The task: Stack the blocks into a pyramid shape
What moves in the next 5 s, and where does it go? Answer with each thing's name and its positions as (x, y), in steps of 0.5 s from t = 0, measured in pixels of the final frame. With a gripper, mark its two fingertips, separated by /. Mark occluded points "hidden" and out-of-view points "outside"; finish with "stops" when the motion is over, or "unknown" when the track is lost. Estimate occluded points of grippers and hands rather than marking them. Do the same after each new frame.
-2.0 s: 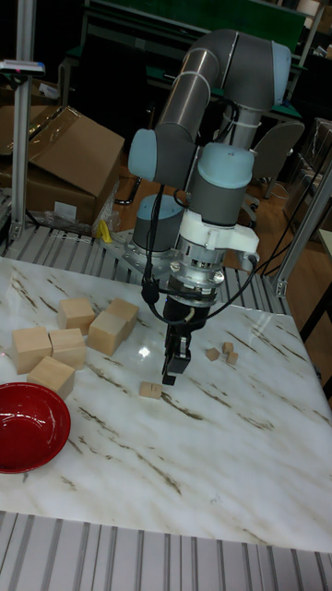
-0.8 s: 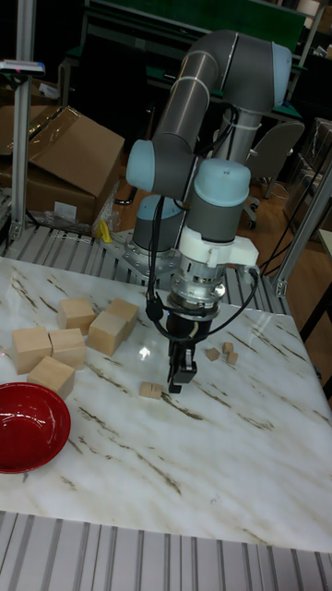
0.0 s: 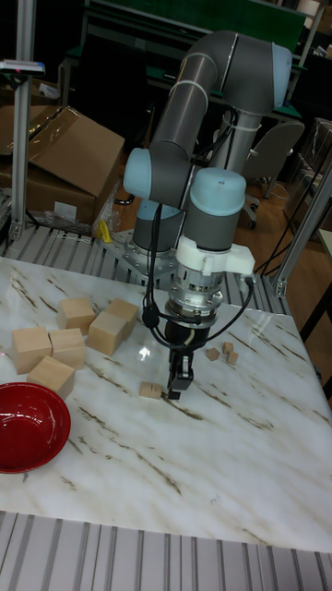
black two-finger gripper: (174, 398)/(173, 391) (173, 397)/(173, 390) (172, 396)/(172, 388) (170, 396)/(170, 389) (168, 397)/(169, 389) (168, 397)/(168, 389) (168, 396)/(168, 388) (168, 396)/(168, 388) (168, 396)/(169, 389) (170, 397)/(170, 390) (171, 398)/(171, 390)

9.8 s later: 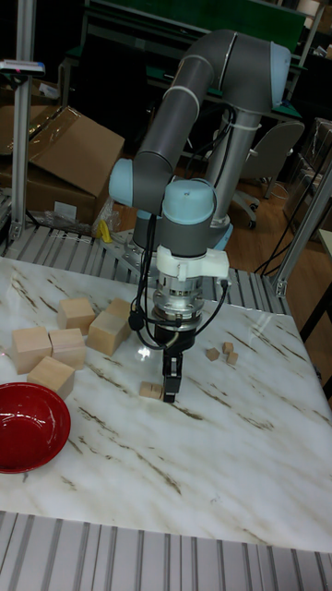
black two-finger gripper: (169, 401)/(169, 390) (169, 401)/(169, 390) (172, 400)/(172, 389) (177, 400)/(177, 389) (178, 398)/(178, 388) (177, 397)/(178, 386) (176, 395)/(177, 385) (179, 392)/(182, 383) (188, 385)/(195, 377) (197, 379)/(207, 372) (203, 372)/(213, 367)

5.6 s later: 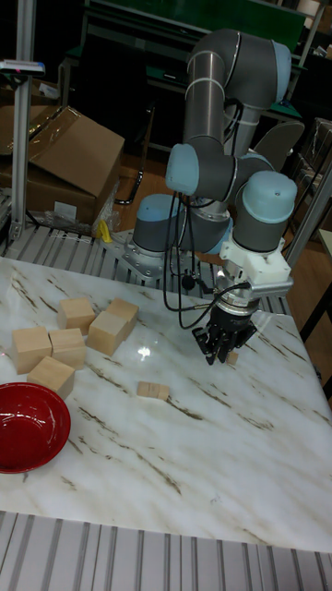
black two-finger gripper: (211, 364)/(222, 362) (212, 362)/(223, 360) (212, 361)/(224, 358) (212, 362)/(223, 359) (212, 363)/(223, 360) (213, 365)/(222, 363) (212, 366)/(221, 364) (209, 363)/(219, 360) (205, 360)/(217, 356) (203, 357)/(216, 354) (203, 356)/(215, 353)

